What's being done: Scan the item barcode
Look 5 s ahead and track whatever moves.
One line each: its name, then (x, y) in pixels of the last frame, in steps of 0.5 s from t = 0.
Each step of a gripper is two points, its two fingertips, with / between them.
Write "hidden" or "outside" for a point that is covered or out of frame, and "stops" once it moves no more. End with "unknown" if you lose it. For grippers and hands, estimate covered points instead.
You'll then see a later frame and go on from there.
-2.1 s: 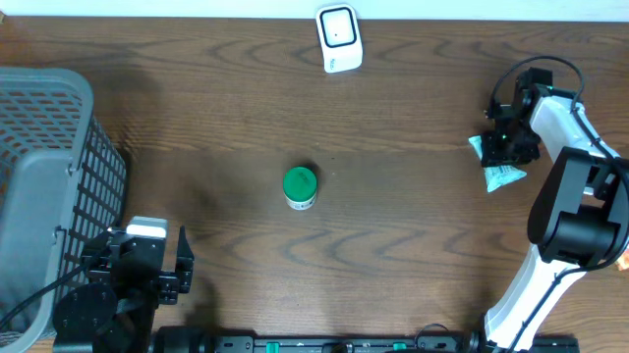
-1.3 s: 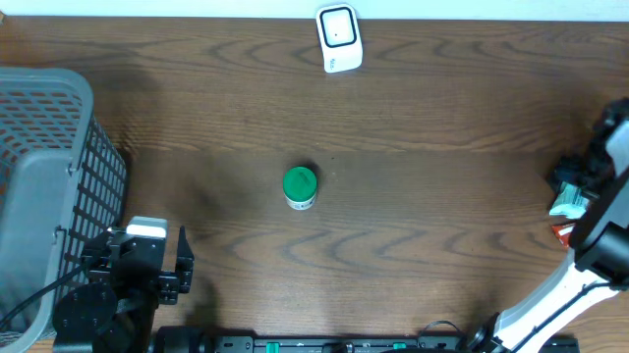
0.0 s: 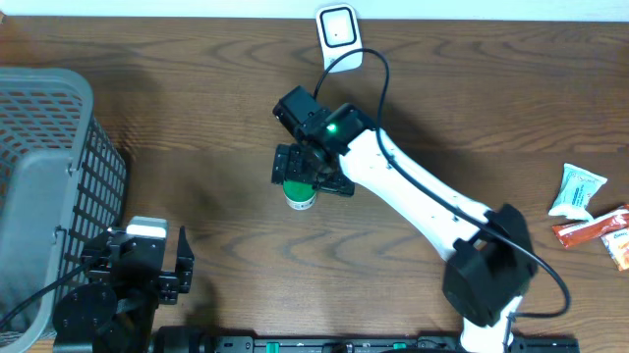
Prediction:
white jar with green lid: (300, 187) (300, 187) (300, 187) (318, 190) (348, 190) (352, 190) (344, 172) (351, 73) hidden hidden hidden
robot's right gripper: (282, 177)/(330, 187) (280, 178)/(325, 187) (281, 192)/(314, 195) (288, 202)/(318, 203) (326, 194)/(354, 199) (332, 195)/(360, 199) (322, 172)/(348, 175) (329, 63)/(359, 58) (325, 19)/(355, 14) (319, 29)/(346, 25) (327, 33)/(353, 28)

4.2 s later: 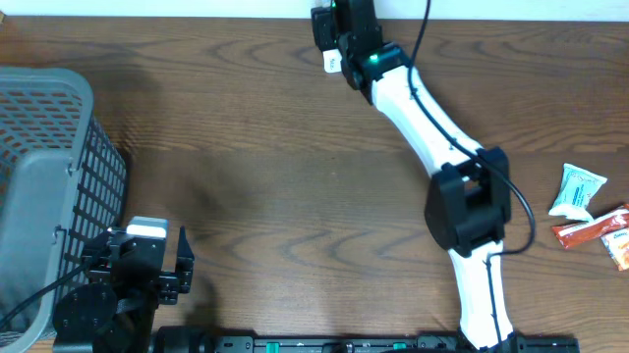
white jar with green lid: hidden hidden hidden hidden (593, 138) (594, 142) (596, 146) stops
robot's right gripper: (320, 11)/(349, 6) (321, 28)/(348, 23) (343, 41)/(371, 35) (493, 72)/(525, 78) (579, 123)/(602, 143) (575, 140)/(595, 162) outside outside (621, 340)/outside outside outside

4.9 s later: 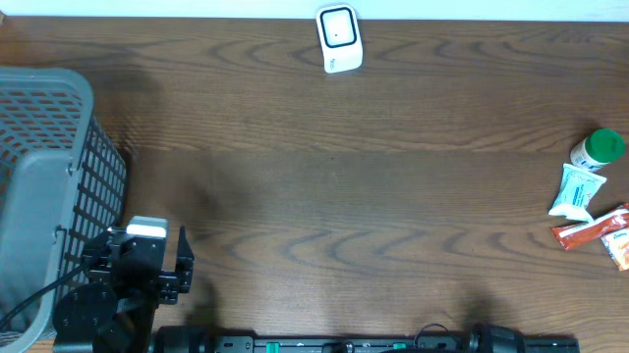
robot's left gripper: (120, 222)/(180, 228) (120, 222)/(180, 228) (120, 222)/(180, 228) (120, 222)/(180, 228) (120, 222)/(180, 228) (120, 222)/(180, 228) (120, 222)/(180, 228) (120, 222)/(180, 228) (120, 222)/(180, 228) (120, 221)/(180, 228) (121, 239)/(180, 246)
robot's right gripper: outside outside outside outside (487, 287)/(575, 264) (448, 208)/(512, 186) (435, 207)/(491, 187) stops

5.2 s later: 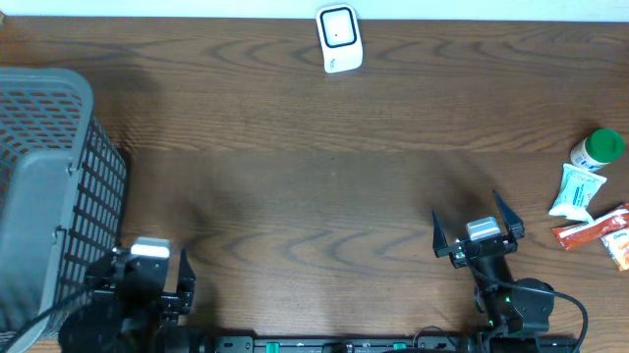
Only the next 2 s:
robot's left gripper: (123, 242)/(182, 249) (165, 188)/(217, 197) (182, 197)/(227, 203) stops

